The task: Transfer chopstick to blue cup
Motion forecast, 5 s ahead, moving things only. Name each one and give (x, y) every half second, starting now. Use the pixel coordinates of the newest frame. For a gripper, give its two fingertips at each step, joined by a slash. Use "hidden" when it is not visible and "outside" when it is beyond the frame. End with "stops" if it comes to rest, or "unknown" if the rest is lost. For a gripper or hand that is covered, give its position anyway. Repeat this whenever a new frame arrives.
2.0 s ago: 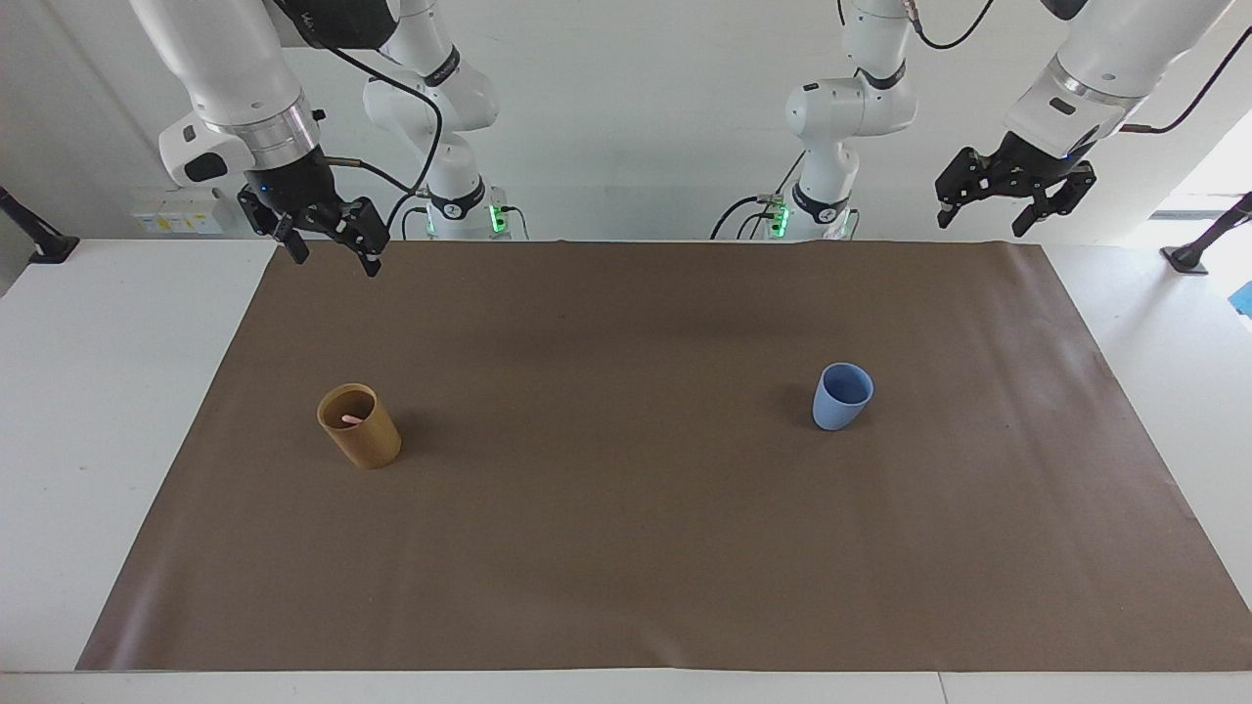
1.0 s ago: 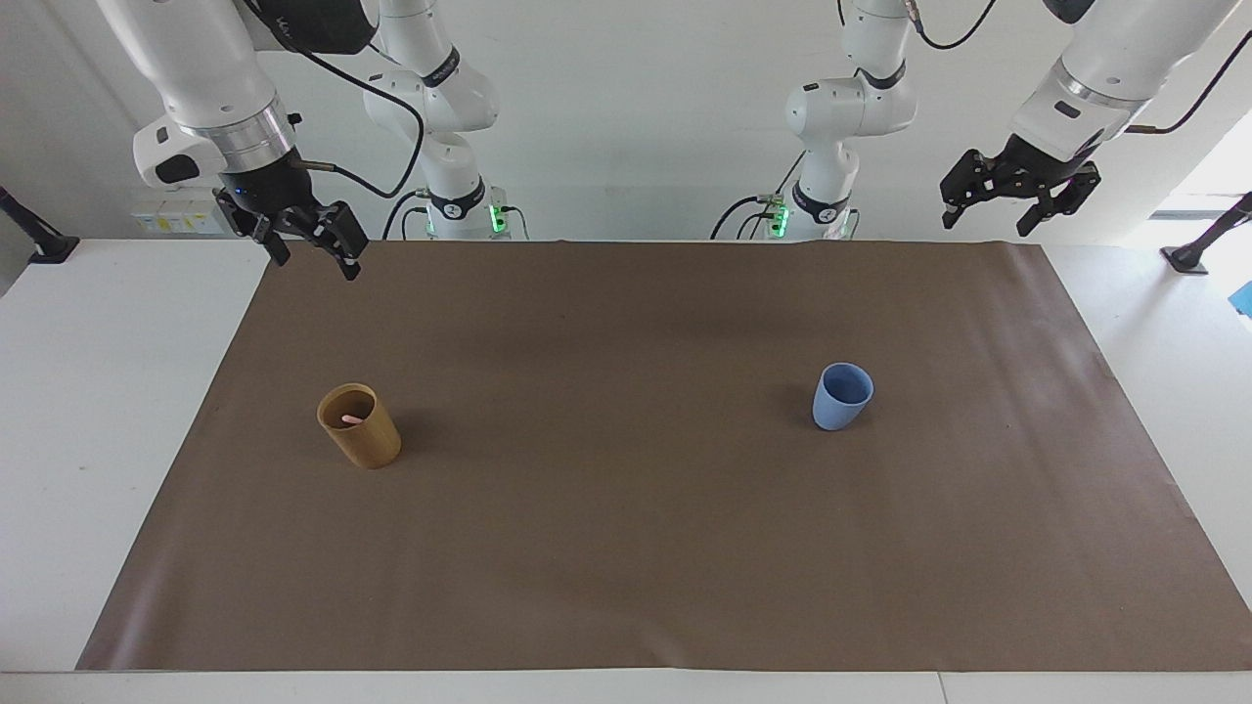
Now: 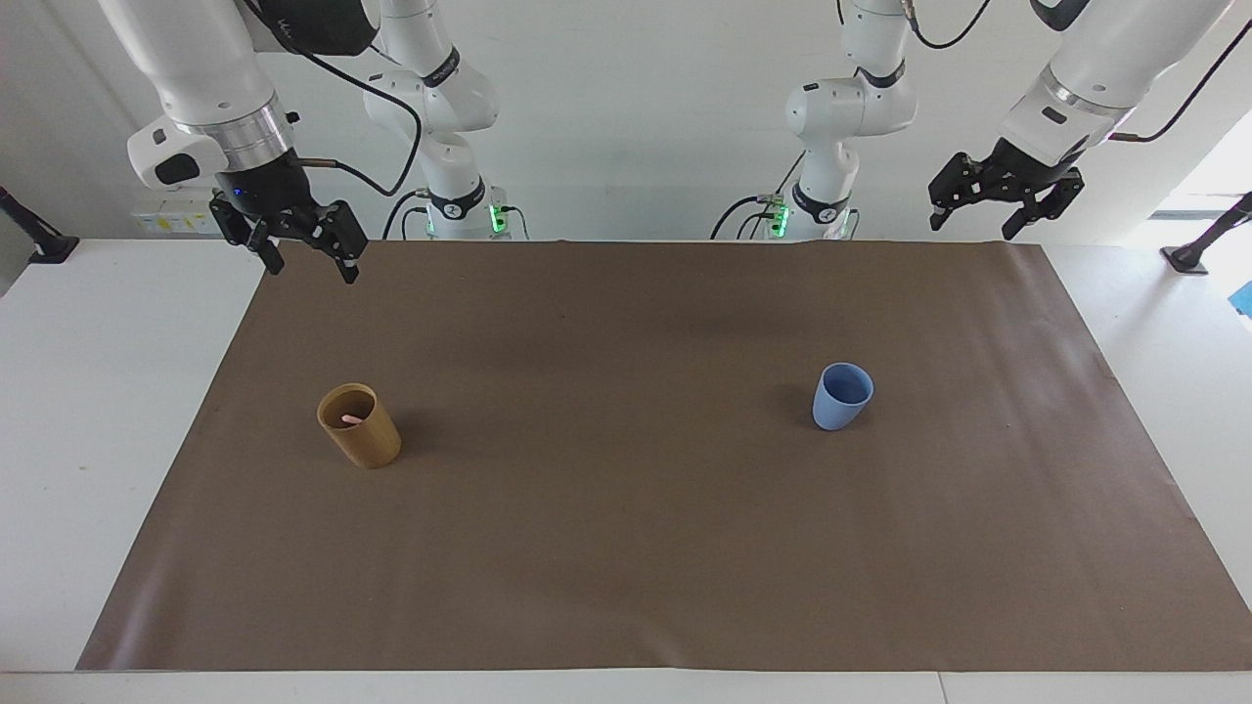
blue cup: (843, 395) (843, 395) (843, 395) (843, 395) (843, 395) (838, 382) (796, 336) (676, 323) (600, 340) (591, 358) (589, 362)
robot's left gripper: (938, 229)/(1005, 236) (890, 322)/(949, 322) (868, 380)/(919, 372) (838, 391)/(887, 382) (847, 392)/(871, 387) (864, 394)/(867, 394) (826, 325)/(828, 325) (696, 300)/(699, 300) (619, 333)/(621, 333) (607, 357)/(609, 357) (594, 360)/(625, 358)
robot's right gripper: (279, 270)/(350, 278) (271, 278)/(341, 286) (272, 280)/(344, 286) (276, 280)/(348, 286) (280, 280)/(352, 286) (283, 278)/(354, 284) (284, 277)/(354, 283) (280, 291)/(351, 297) (275, 327)/(349, 326) (267, 416)/(342, 414) (313, 419)/(384, 408)

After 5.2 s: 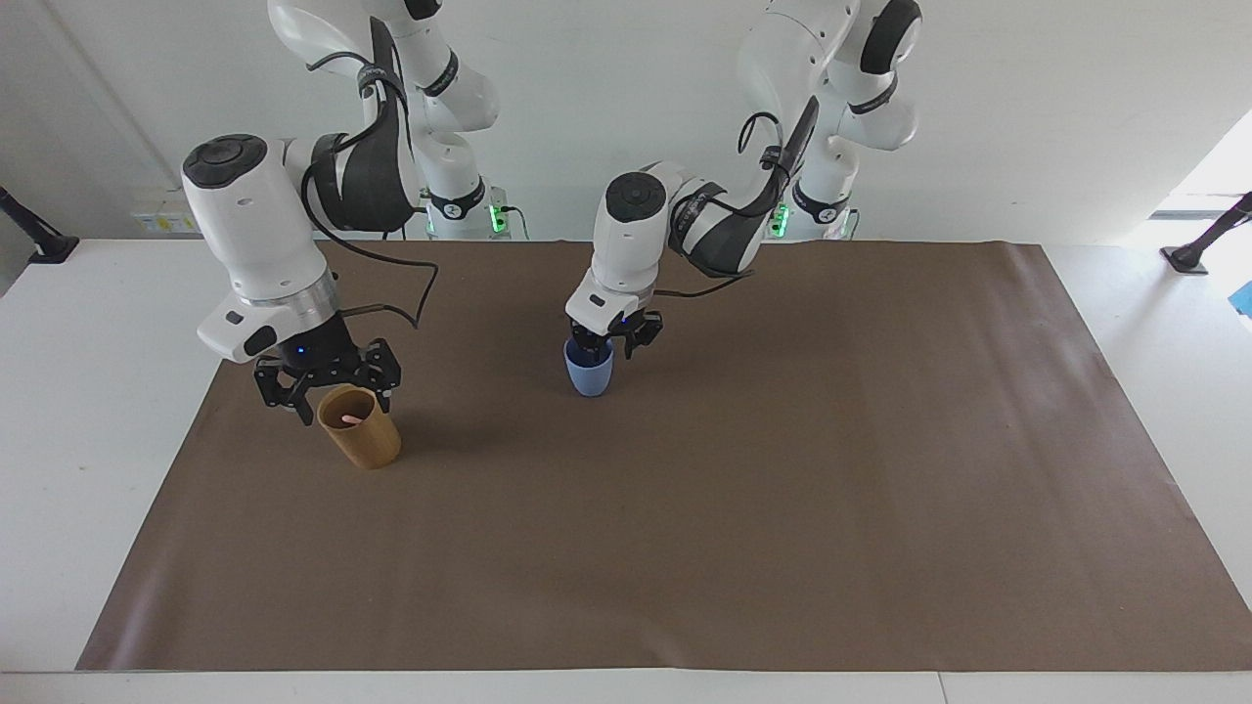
pink chopstick: (358, 424) (358, 424) (358, 424) (343, 407) (326, 345) (341, 316) (434, 316) (565, 317) (588, 340) (592, 364) (591, 366)
robot's left gripper: (601, 362)/(650, 357) (713, 359)/(771, 353) (857, 329)/(919, 330) (928, 272)/(994, 275) (934, 230)/(1004, 232) (943, 222)/(1012, 224) (944, 219)/(1012, 222) stops
robot's right gripper: (320, 411)/(387, 399) (327, 429)/(377, 419) (349, 433)/(355, 432) (309, 397)/(316, 396) (295, 313)/(303, 312) (382, 293)/(390, 292) (541, 284)/(547, 283) (588, 311)/(594, 309) (598, 339)/(603, 337) (590, 361)/(616, 352) (547, 353)/(611, 340)

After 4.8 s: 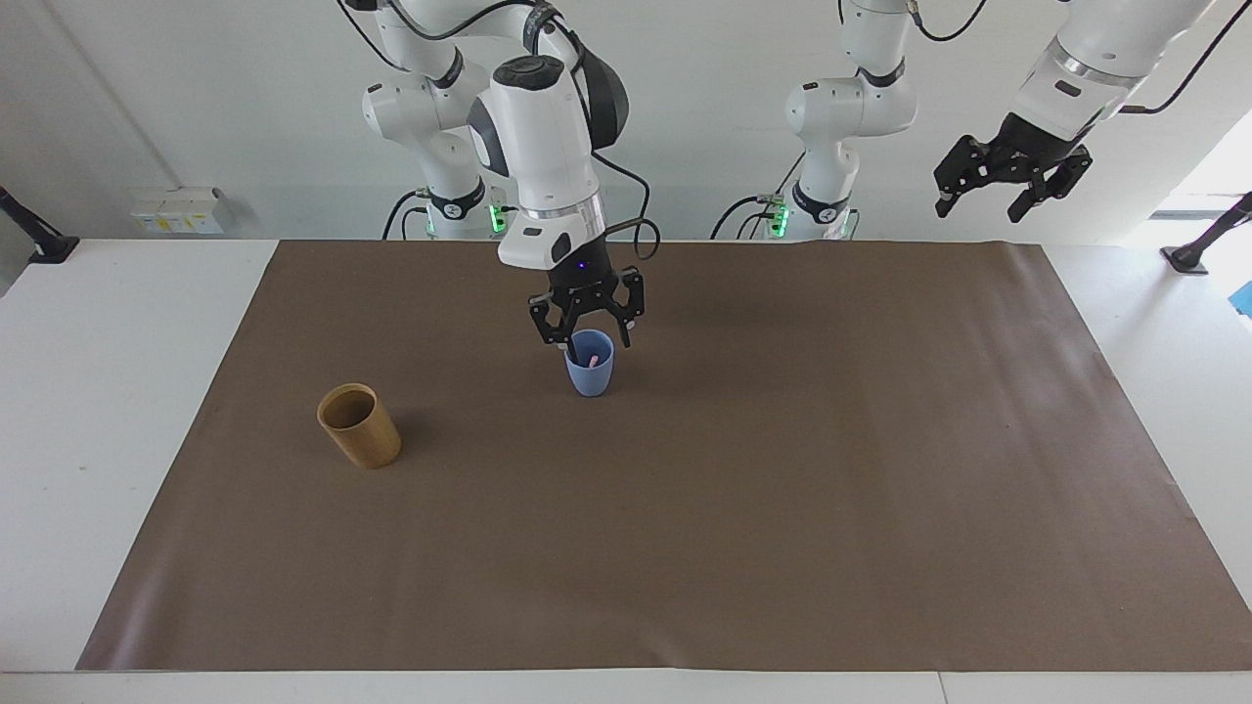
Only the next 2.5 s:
robot's right gripper: (575, 360)/(622, 346) (458, 318)/(526, 318) (381, 262)/(446, 273) (307, 240)/(373, 255) stops

